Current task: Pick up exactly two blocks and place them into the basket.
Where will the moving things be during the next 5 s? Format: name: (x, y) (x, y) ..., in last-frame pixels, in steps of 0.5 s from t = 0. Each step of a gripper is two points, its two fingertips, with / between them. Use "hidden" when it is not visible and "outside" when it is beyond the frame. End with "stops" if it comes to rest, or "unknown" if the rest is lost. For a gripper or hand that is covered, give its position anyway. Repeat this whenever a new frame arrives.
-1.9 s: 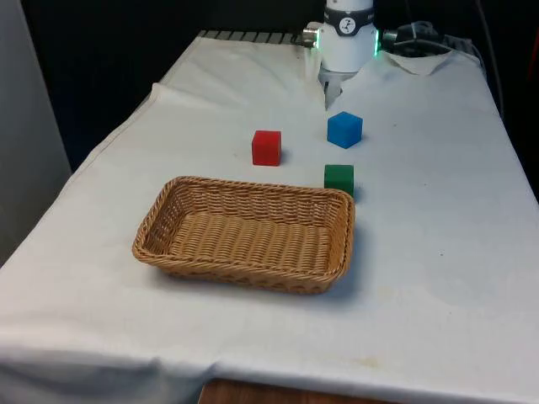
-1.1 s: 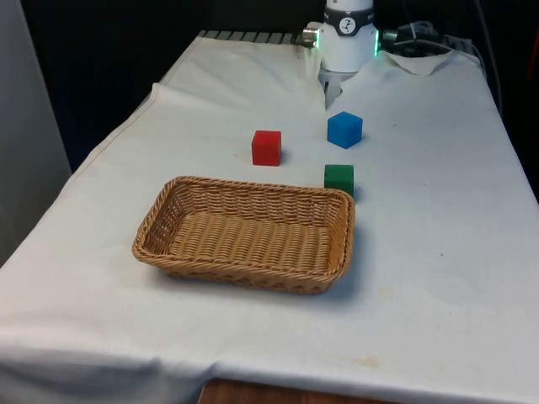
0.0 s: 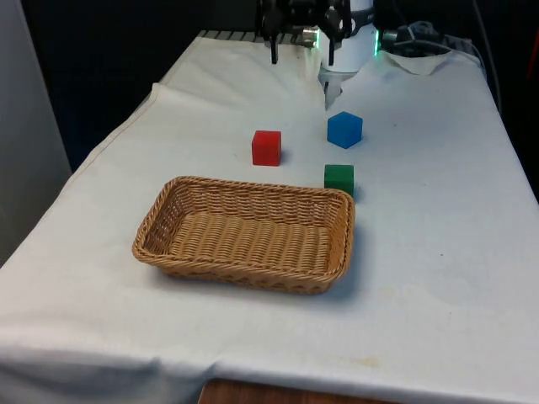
red cube: (266, 148) (266, 148) (266, 148) (266, 148) (266, 148) (266, 148) (266, 148) (265, 147) (264, 134) (263, 116) (266, 99)
black robot gripper: (275, 63)/(331, 65) (265, 84)/(319, 87) (252, 107)/(304, 110) (246, 129)/(296, 132) (245, 139)/(294, 144) (246, 146)/(290, 151) (249, 148)/(284, 153) (250, 147)/(281, 153) (249, 135)/(280, 140) (247, 119)/(280, 122) (249, 103)/(284, 105)

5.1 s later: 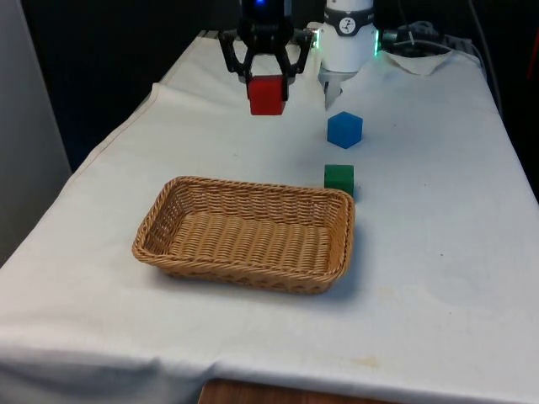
red cube: (267, 95) (280, 102) (293, 132) (295, 171) (294, 204) (297, 226) stops
black robot gripper: (249, 99)/(286, 101) (261, 106)/(300, 109) (274, 136)/(313, 139) (276, 174)/(316, 178) (274, 206)/(314, 211) (267, 210)/(326, 216) (267, 204)/(333, 210) (279, 174)/(347, 180) (302, 138)/(371, 142) (318, 131)/(384, 133) (331, 149)/(392, 152)

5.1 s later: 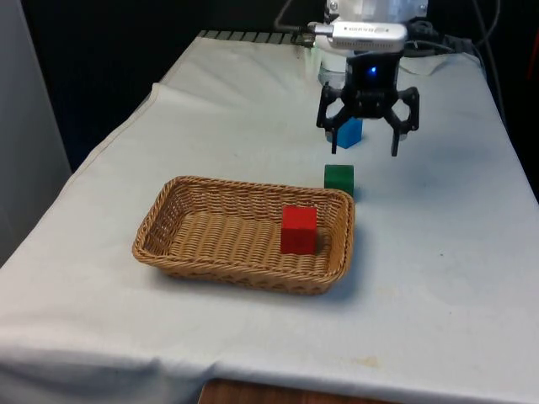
green cube: (339, 183) (339, 183) (338, 183) (338, 182) (339, 176) (339, 148) (319, 125) (286, 109) (260, 123) (242, 151) (223, 179)
black robot gripper: (334, 153)/(393, 156) (308, 172)/(365, 176) (314, 180)/(359, 184) (319, 186)/(355, 189) (321, 180)/(355, 183) (320, 151)/(356, 154) (300, 128)/(338, 130) (266, 113)/(306, 116) (239, 125)/(280, 130) (222, 152)/(261, 159) (204, 179)/(241, 188)

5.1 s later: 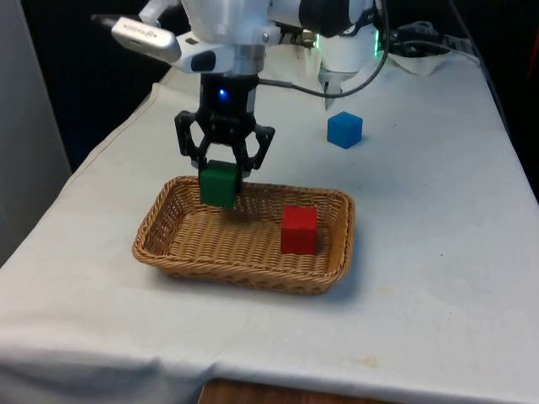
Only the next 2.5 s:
green cube: (220, 184) (220, 197) (221, 210) stops
black robot gripper: (200, 184)/(237, 194) (196, 184)/(243, 196) (191, 184)/(248, 198) (199, 159)/(259, 172) (210, 124)/(273, 135) (233, 91)/(296, 99)

